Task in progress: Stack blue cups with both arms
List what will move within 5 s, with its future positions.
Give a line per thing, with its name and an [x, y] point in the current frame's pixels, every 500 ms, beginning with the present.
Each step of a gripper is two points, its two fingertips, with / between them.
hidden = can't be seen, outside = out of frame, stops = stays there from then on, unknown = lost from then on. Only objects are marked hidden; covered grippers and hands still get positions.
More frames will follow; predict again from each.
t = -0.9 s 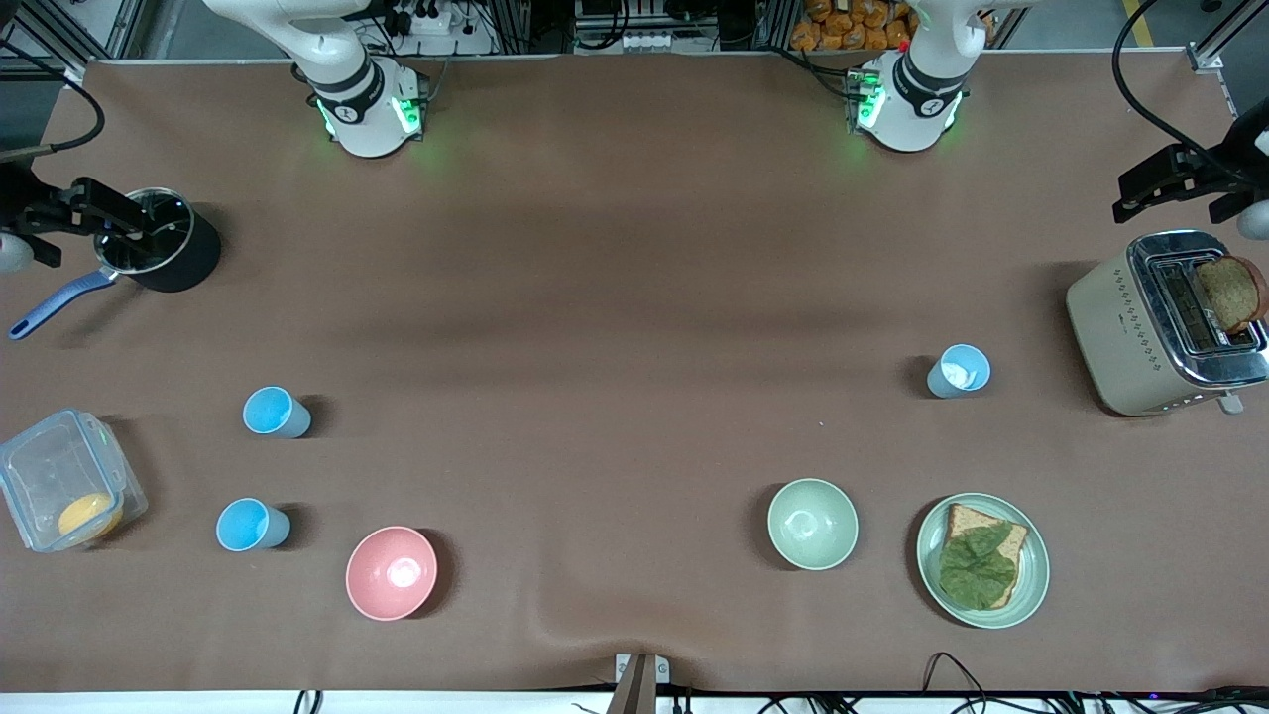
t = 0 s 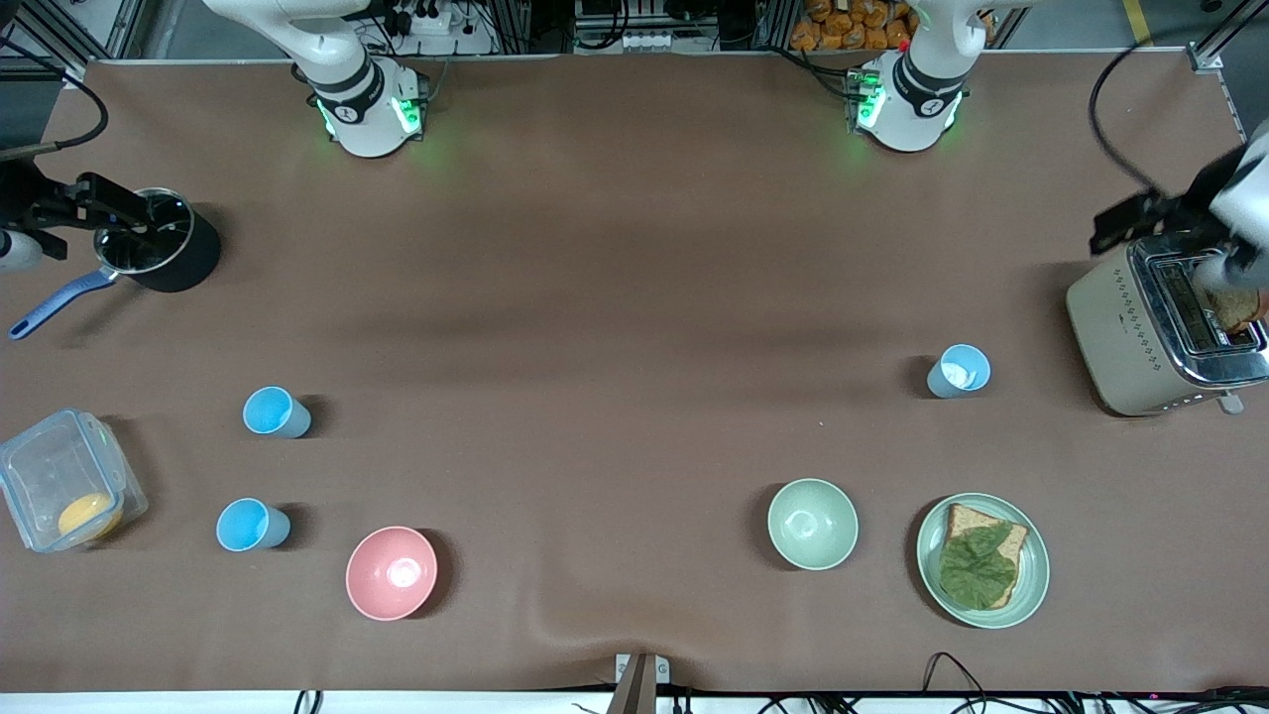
pale blue cup: [960, 371] [960, 371] [960, 371] [960, 371] [960, 371] [943, 366] [886, 349] [767, 316] [667, 294] [646, 301] [624, 307]
bright blue cup: [276, 413] [276, 413] [276, 413] [276, 413] [276, 413] [276, 413] [276, 413] [276, 413] [285, 412] [306, 411] [328, 409]
robot's left gripper: [1097, 247]/[1179, 247] [1017, 341]/[1082, 340] [997, 359]/[1053, 356] [979, 371]/[1029, 369] [973, 374]/[1011, 372] [972, 374]/[978, 373] [925, 354]/[926, 354] [781, 313]/[782, 312] [655, 283]/[657, 283] [622, 300]/[624, 300] [611, 317]/[640, 306]
robot's right gripper: [71, 253]/[154, 240] [85, 261]/[164, 249] [66, 237]/[143, 218] [124, 290]/[183, 271] [154, 325]/[210, 301] [202, 407]/[255, 387] [221, 420]/[272, 400] [220, 428]/[270, 408] [248, 427]/[269, 418] [255, 427]/[257, 425] [256, 434]/[258, 433]

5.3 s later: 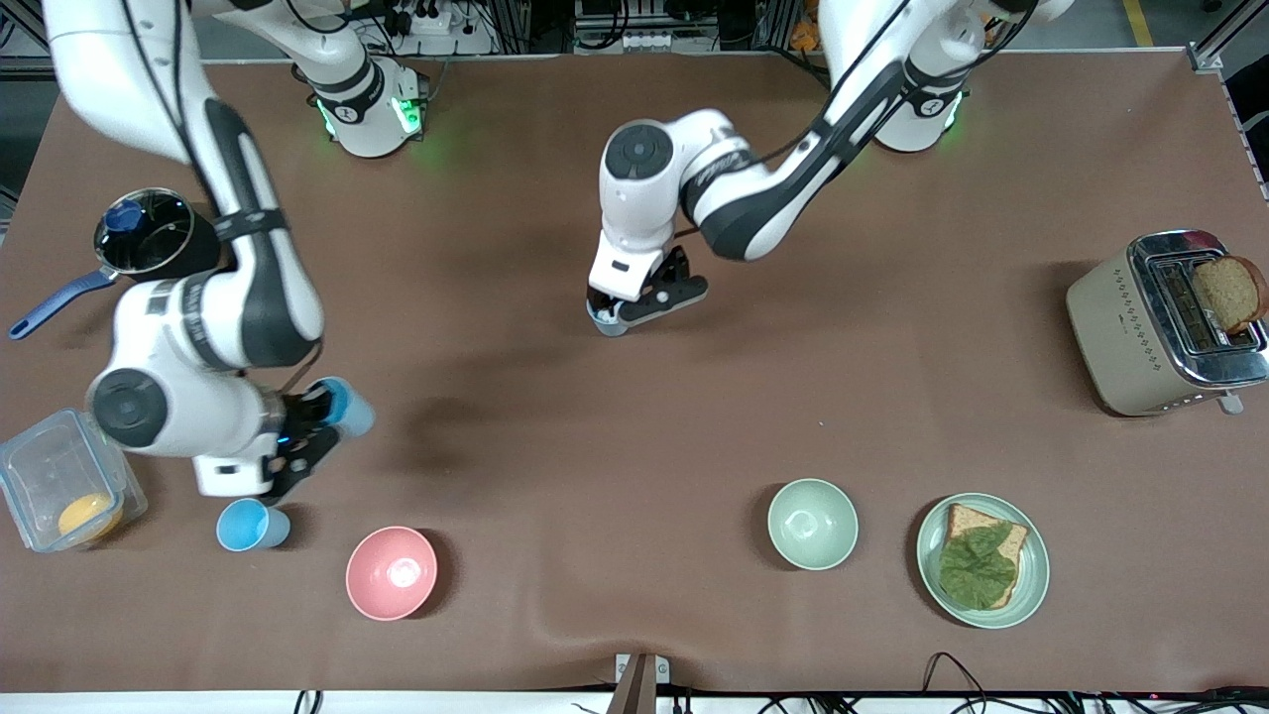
bright blue cup: [341, 409] [455, 364] [569, 320] hidden hidden hidden hidden [609, 298] stops
robot's left gripper: [611, 310]/[661, 291] [722, 327]/[783, 304] [918, 347]/[990, 337] [1014, 324]/[1092, 319] [1038, 314]/[1116, 310] [1060, 293]/[1143, 291] [1091, 281]/[1176, 283] [1090, 265]/[1176, 267] [1096, 259]/[1182, 261] [1105, 255]/[1192, 256] [1108, 250]/[1194, 251]
robot's right gripper: [318, 427]/[320, 425] [431, 394]/[432, 392] [537, 343]/[538, 341] [582, 310]/[584, 308] [592, 301]/[594, 299] [593, 301]/[594, 300] [591, 307]/[593, 305] [572, 329]/[598, 304] [449, 371]/[503, 338] [237, 376]/[299, 360] [127, 298]/[197, 292]

